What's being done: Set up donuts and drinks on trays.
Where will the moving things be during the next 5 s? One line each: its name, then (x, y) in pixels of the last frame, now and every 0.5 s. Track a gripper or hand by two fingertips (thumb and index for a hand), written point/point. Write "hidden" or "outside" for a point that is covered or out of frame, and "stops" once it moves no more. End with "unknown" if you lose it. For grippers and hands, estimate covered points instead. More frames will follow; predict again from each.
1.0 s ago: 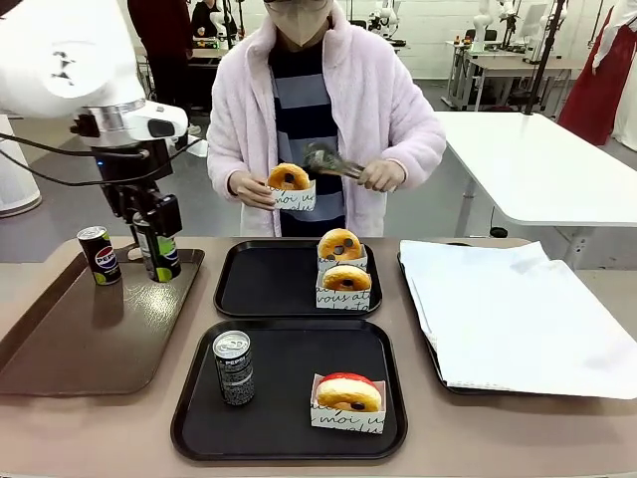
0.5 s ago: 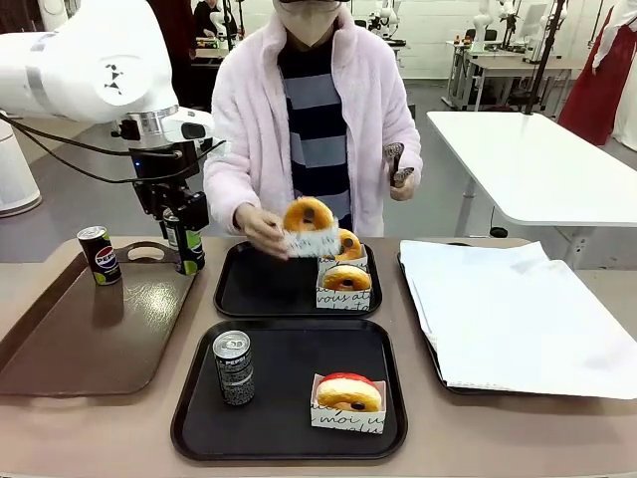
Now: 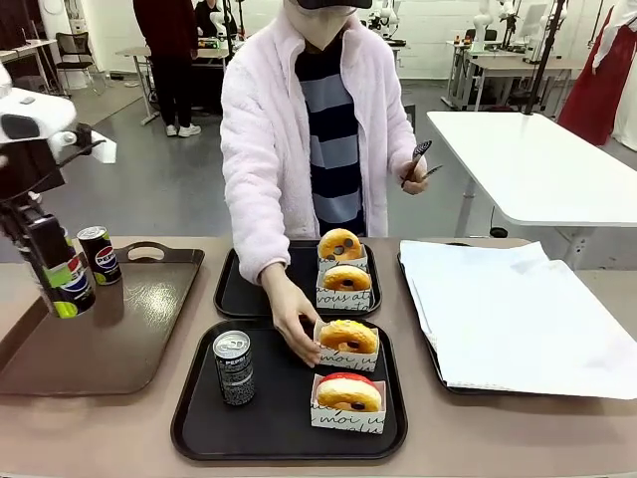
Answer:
black and lime Pepsi can: (62, 275) (80, 273) (139, 266) (199, 259) (247, 254) (249, 258) stops
metal tongs: (418, 165) (406, 168) (390, 170) (374, 173) (363, 175) (369, 177) (373, 180) (373, 182) (372, 182) stops
hand on the left: (320, 321)/(320, 352) (282, 236)/(276, 247) outside outside outside outside (266, 209)/(262, 216) (265, 205)/(261, 212) (263, 204)/(258, 209) (262, 205)/(257, 209) (259, 213)/(254, 217)
hand on the right: (407, 169)/(403, 183) (400, 177)/(391, 190) (384, 181)/(376, 193) (369, 185)/(361, 196) (358, 188)/(351, 199) (364, 189)/(357, 200) (368, 190)/(360, 202) (366, 192)/(358, 203) stops
robot's left gripper: (68, 282)/(49, 267) (77, 278)/(58, 264) (163, 247)/(142, 237) (232, 237)/(211, 230) (258, 262)/(238, 255) (262, 264)/(235, 254) (263, 263)/(231, 252) (255, 224)/(218, 214) (213, 239)/(172, 228) (180, 252)/(138, 242) (150, 252)/(105, 246)

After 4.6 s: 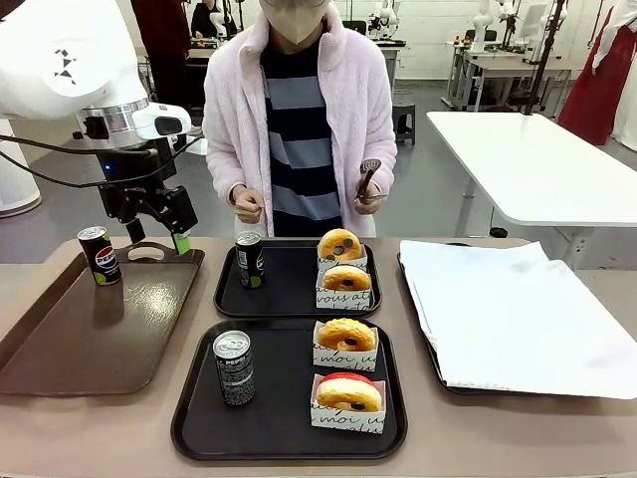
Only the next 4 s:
metal tongs: (369, 183) (367, 183) (365, 182) (363, 181) (354, 176) (352, 174) (355, 171) stops
hand on the left: (262, 205)/(257, 209) (258, 214)/(253, 219) (255, 224)/(249, 230) (252, 233)/(246, 240) stops
hand on the right: (363, 193)/(355, 204) (362, 193)/(354, 204) (361, 193)/(353, 205) (360, 193)/(351, 205) (354, 189)/(344, 201) stops
robot's left gripper: (182, 251)/(141, 241) (127, 256)/(80, 251) (87, 270)/(35, 266) (94, 264)/(44, 262) (37, 222)/(21, 252) outside outside stops

